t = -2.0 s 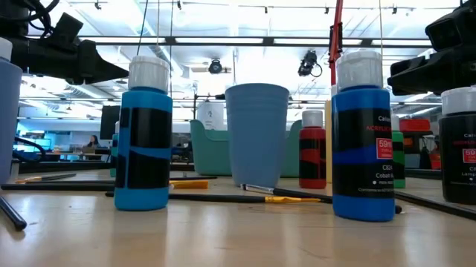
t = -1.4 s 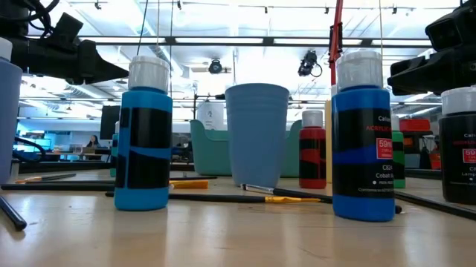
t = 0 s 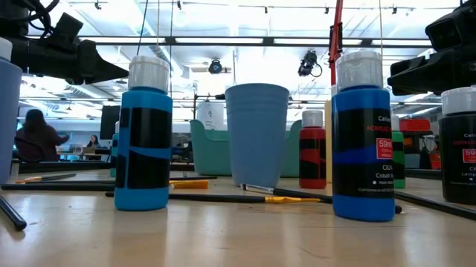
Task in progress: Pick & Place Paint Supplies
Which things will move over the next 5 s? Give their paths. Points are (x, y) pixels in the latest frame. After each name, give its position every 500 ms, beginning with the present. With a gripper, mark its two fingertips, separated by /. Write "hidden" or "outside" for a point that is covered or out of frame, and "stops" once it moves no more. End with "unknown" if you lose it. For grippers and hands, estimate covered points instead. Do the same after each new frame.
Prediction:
robot's left gripper: (127, 75)/(129, 75) (127, 75)/(129, 75) (127, 75)/(129, 75) (127, 75)/(129, 75) (127, 72)/(129, 71) (127, 68)/(129, 68) (131, 62)/(132, 59) (132, 62)/(132, 59) (132, 55)/(131, 52) (132, 53)/(130, 50) (135, 56)/(133, 53)
robot's right gripper: (391, 82)/(388, 83) (391, 82)/(388, 83) (391, 82)/(388, 83) (391, 82)/(388, 83) (391, 82)/(388, 83) (391, 82)/(388, 83) (391, 82)/(388, 83) (389, 75)/(386, 76) (387, 69)/(384, 70) outside (382, 8)/(382, 10)

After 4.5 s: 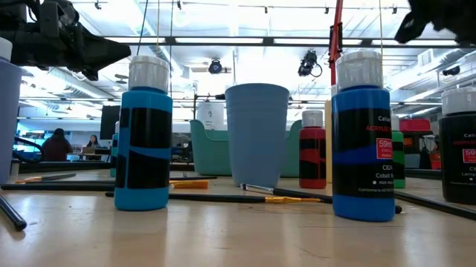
robot's left gripper: (132, 53)/(130, 50) (135, 56)/(133, 53) (143, 44)/(140, 38) (145, 79)/(144, 77) (142, 68)/(138, 64) (59, 38)/(28, 11) (40, 43)/(4, 16) outside outside (27, 39)/outside (22, 67)/outside
robot's right gripper: outside (382, 8)/(382, 10) (372, 5)/(372, 7) outside/(362, 1) outside outside/(316, 6) outside outside outside/(316, 1) stops

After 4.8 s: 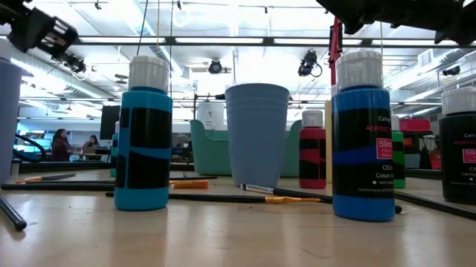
lavender paint bottle: (1, 112) (5, 112) (26, 113) (117, 116) (208, 119) hidden hidden hidden hidden hidden hidden
robot's left gripper: (26, 53)/outside (30, 70)/outside (38, 63)/(12, 52) outside (229, 55)/(229, 57) (260, 89)/(263, 89) (274, 105)/(278, 104) (274, 117)/(279, 115) (276, 113)/(281, 112) (274, 114)/(279, 113) (251, 122)/(257, 122)

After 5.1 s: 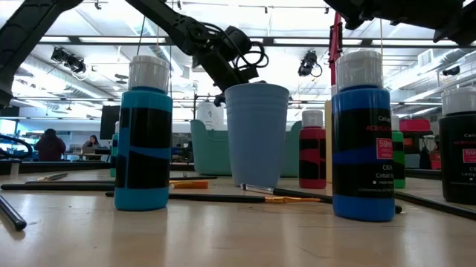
pale yellow paint bottle: (338, 135) (338, 135) (338, 135) (338, 135) (338, 135) (338, 135) (330, 119) (290, 43) (261, 94) hidden hidden
robot's left gripper: (248, 121)/(255, 121) (234, 121)/(240, 122) (230, 118)/(239, 119) (212, 70)/(219, 68) (191, 40)/(195, 37) (183, 50)/(187, 46) (182, 55)/(185, 53) stops
robot's right gripper: outside outside outside (316, 11)/(312, 20) (321, 71)/(319, 80) (313, 98)/(311, 103) (309, 92)/(307, 94) outside (241, 66)/(246, 68) (247, 102)/(253, 102) (253, 114)/(258, 115)

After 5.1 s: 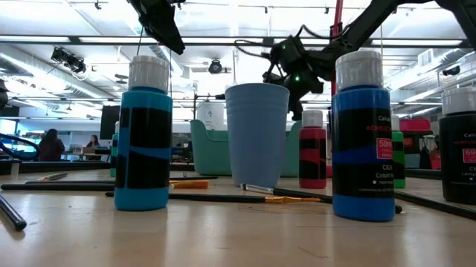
robot's left gripper: (182, 54)/(184, 50) (181, 54)/(183, 50) (178, 55)/(179, 52) (163, 64)/(159, 58) outside outside outside outside outside outside outside
robot's right gripper: (252, 120)/(257, 121) (247, 118)/(253, 119) (246, 111)/(255, 112) (244, 60)/(253, 63) (237, 32)/(243, 38) (234, 23)/(240, 29) (234, 22)/(240, 29) stops

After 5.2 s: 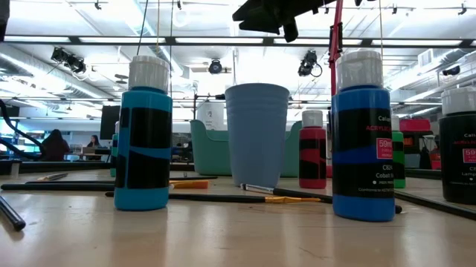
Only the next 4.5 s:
mint green paint bottle: hidden hidden (189, 22) (229, 69) (223, 120) (218, 132) (218, 136) (219, 142) stops
robot's left gripper: outside outside outside (235, 48)/(239, 44) (229, 104)/(235, 103) (220, 111)/(227, 109) (220, 117)/(228, 116) (219, 118)/(229, 118) (218, 98)/(229, 97) (207, 59)/(214, 56)
robot's right gripper: (233, 19)/(240, 26) (233, 17)/(239, 25) (244, 50)/(249, 53) (288, 70)/(293, 68) (295, 63)/(301, 61) (293, 60)/(298, 58) (293, 60)/(298, 58) (292, 60)/(298, 58) (291, 61)/(296, 60) (288, 61)/(293, 62)

